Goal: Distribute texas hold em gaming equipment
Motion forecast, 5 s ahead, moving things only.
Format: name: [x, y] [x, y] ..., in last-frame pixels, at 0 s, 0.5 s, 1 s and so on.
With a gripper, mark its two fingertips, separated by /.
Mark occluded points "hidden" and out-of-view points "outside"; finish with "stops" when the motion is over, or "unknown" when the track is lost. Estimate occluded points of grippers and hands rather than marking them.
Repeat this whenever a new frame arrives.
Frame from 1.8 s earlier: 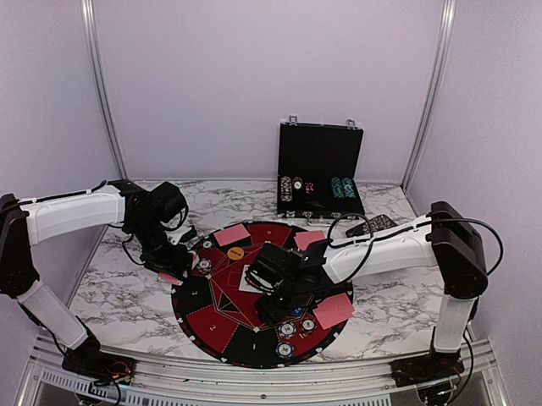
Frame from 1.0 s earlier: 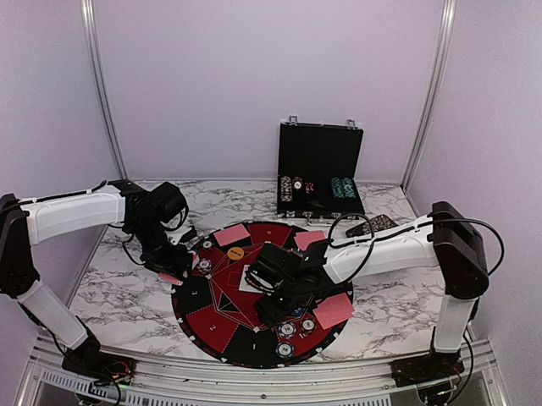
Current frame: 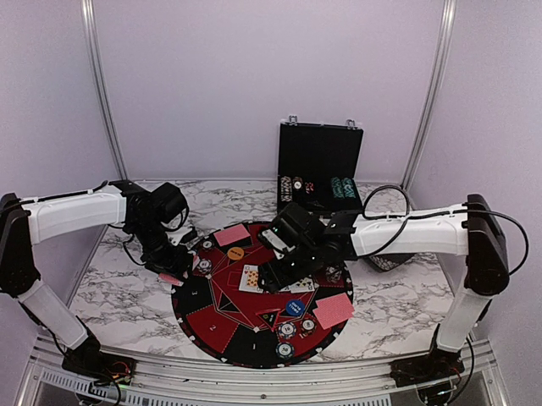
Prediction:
deck of red-backed cards: [179, 268] [184, 269] [193, 269] [199, 269] stops
red-backed playing card: hidden hidden [195, 267] [201, 266] [204, 266] [205, 265] [205, 264] [206, 262] [208, 259] stops
left gripper: [185, 280]/[181, 268] [190, 281]/[186, 269] [199, 281]/[195, 269] [205, 282]/[200, 269] stops
right gripper: [261, 283]/[271, 292] [248, 249]/[254, 257] [232, 243]/[237, 251] [221, 247]/[230, 256] [218, 248]/[226, 258] [212, 251]/[219, 264] [211, 252]/[216, 261] [213, 251]/[217, 258] [215, 250]/[217, 255] [218, 250]/[218, 253] [220, 250]/[221, 253]

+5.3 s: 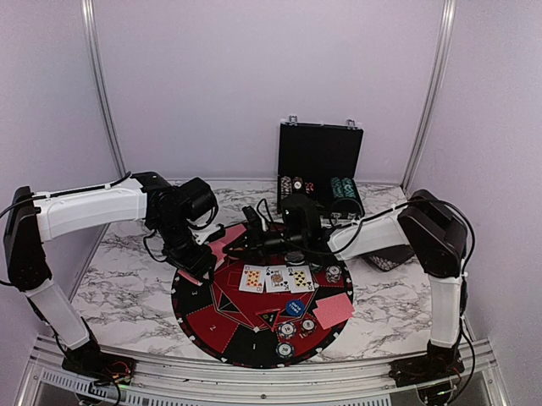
red-backed playing card: [211, 256] [213, 253] [217, 250] [229, 248] [241, 245] [244, 257] [236, 268] [234, 275] stops
right gripper: [223, 248]/[224, 251] [225, 243]/[226, 246] [229, 239]/[230, 242] [242, 238]/[243, 241] [255, 237]/[256, 239] [253, 247]/[254, 249] [243, 258]/[244, 260] [242, 265]/[244, 268] [240, 265]/[245, 269] [233, 251]/[242, 260] [228, 241]/[238, 253]

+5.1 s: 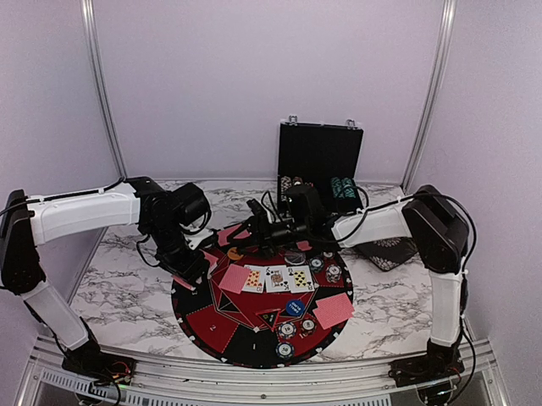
right gripper: [227, 239]/[237, 250] [219, 244]/[230, 256] [213, 249]/[223, 261] [210, 251]/[218, 261] [207, 253]/[213, 261] [207, 254]/[211, 259] [207, 255]/[210, 259] [210, 254]/[213, 258] [213, 252]/[216, 255] [218, 251]/[221, 254] [222, 248]/[226, 254]

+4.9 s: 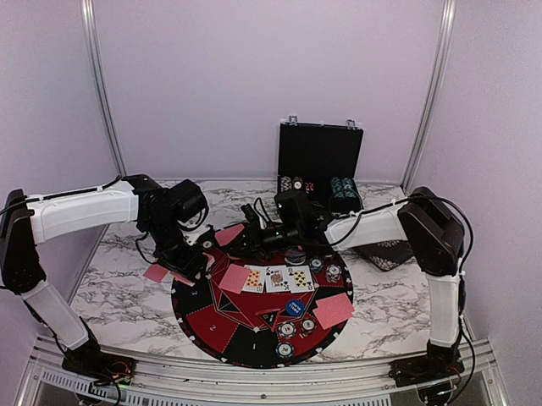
right gripper: [222, 248]/[226, 254] [221, 248]/[229, 255] [217, 245]/[225, 254] [213, 242]/[222, 253] [210, 242]/[219, 253] [207, 243]/[216, 254] [203, 244]/[212, 255] [198, 247]/[206, 258] [197, 251]/[203, 259] [198, 252]/[201, 256] [204, 248]/[206, 252]

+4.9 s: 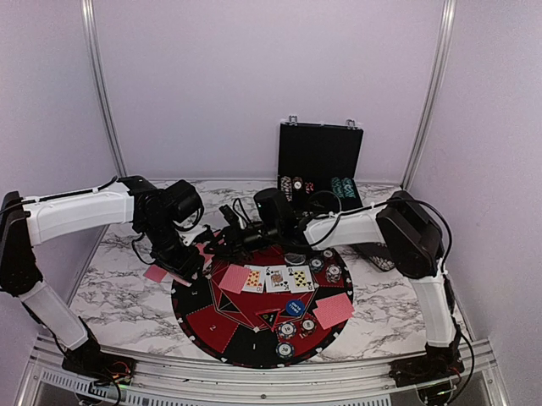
red-backed playing card: [196, 258] [197, 257] [198, 257] [199, 255] [200, 254] [200, 253] [199, 254] [199, 255] [200, 254] [202, 253] [208, 248]
right gripper: [204, 249]/[206, 252] [206, 247]/[208, 250] [208, 246]/[210, 249] [210, 246]/[212, 249] [212, 245]/[213, 249] [211, 246]/[213, 249] [209, 246]/[212, 251] [209, 246]/[211, 250] [213, 244]/[214, 248] [214, 244]/[215, 247] [222, 238]/[223, 241]

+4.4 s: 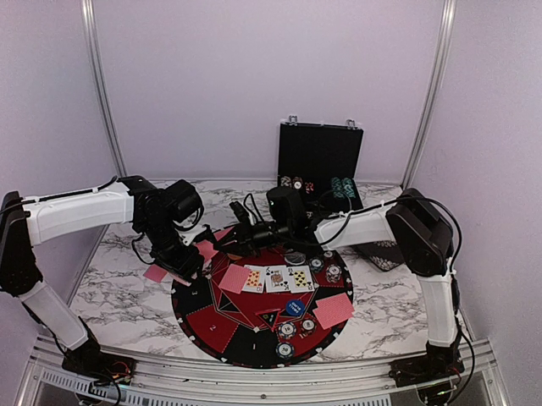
deck of red-backed cards: [188, 268] [188, 268] [188, 268] [187, 268] [187, 268] [186, 268] [186, 268] [186, 268] [188, 270] [193, 274] [202, 285]
red-backed playing card: [201, 254] [207, 249] [216, 244] [231, 246] [229, 266] [221, 275] stops
left gripper: [193, 281]/[190, 268] [193, 281]/[190, 268] [193, 281]/[190, 268] [193, 281]/[189, 268] [192, 281]/[188, 268] [191, 281]/[188, 268] [191, 281]/[188, 268] [191, 281]/[188, 268] [193, 283]/[190, 270] [197, 289]/[194, 275] [205, 302]/[204, 287]
right gripper: [213, 244]/[214, 248] [221, 239]/[222, 242] [230, 234]/[231, 236] [246, 235]/[246, 237] [240, 253]/[241, 256] [232, 262]/[233, 265] [229, 262]/[233, 267] [228, 259]/[235, 267] [230, 252]/[238, 263] [237, 243]/[244, 254] [250, 234]/[256, 245]

